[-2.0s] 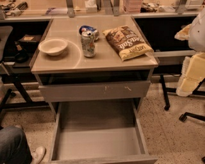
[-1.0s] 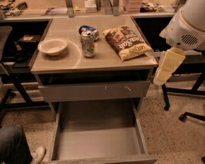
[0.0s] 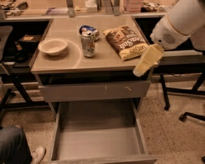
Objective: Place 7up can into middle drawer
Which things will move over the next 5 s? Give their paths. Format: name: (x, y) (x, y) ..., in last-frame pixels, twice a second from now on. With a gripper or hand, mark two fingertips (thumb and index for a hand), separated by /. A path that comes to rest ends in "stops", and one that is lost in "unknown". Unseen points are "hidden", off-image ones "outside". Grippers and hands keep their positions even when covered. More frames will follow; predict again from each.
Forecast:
robot gripper with yellow fingers: (137, 75)/(151, 38) (130, 71)/(144, 37) (123, 66)/(137, 36) (113, 63)/(127, 36) (99, 60)/(113, 35) (91, 58)/(105, 34) (86, 56)/(98, 35) (81, 55)/(93, 34) (78, 55)/(89, 34) (78, 54)/(88, 34) (79, 50)/(83, 40)

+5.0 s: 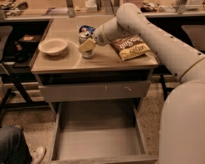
silver 7up can: (86, 45) (87, 45) (88, 45) (98, 43) (105, 50) (109, 58) (111, 64) (112, 82) (112, 100) (107, 116) (99, 134)
robot gripper with yellow fingers: (79, 50)/(83, 40) (80, 49)/(83, 41) (82, 49)/(85, 40) (90, 48)/(94, 39) (96, 55)/(100, 45) (100, 64)/(104, 53) (102, 70)/(106, 60) (103, 87)/(106, 77) (104, 104)/(107, 94) (98, 119)/(102, 110) (91, 137)/(94, 128)

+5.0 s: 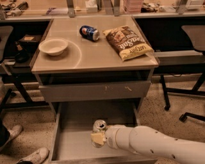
silver 7up can: (99, 134) (99, 132) (96, 139) (93, 143) (94, 137) (96, 130) (96, 128) (96, 128) (96, 128) stops
robot gripper with yellow fingers: (91, 137)/(94, 128) (92, 135)/(95, 127) (89, 141)/(92, 134) (86, 144)/(92, 138) (88, 137)/(95, 132) (89, 130)/(99, 126) (90, 127)/(101, 124) (90, 127)/(102, 124) (90, 127)/(102, 124) (91, 128)/(103, 125) (91, 128)/(103, 126)
human hand: outside outside outside outside outside (1, 102)/(4, 104) (2, 102)/(6, 105) (5, 103)/(9, 106) (9, 104)/(12, 107) (9, 106)/(13, 108) (9, 107)/(12, 110)

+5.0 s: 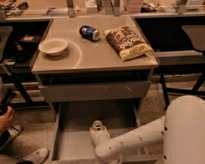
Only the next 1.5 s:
human hand: (9, 107)/(12, 110) (0, 112)/(2, 114) outside outside

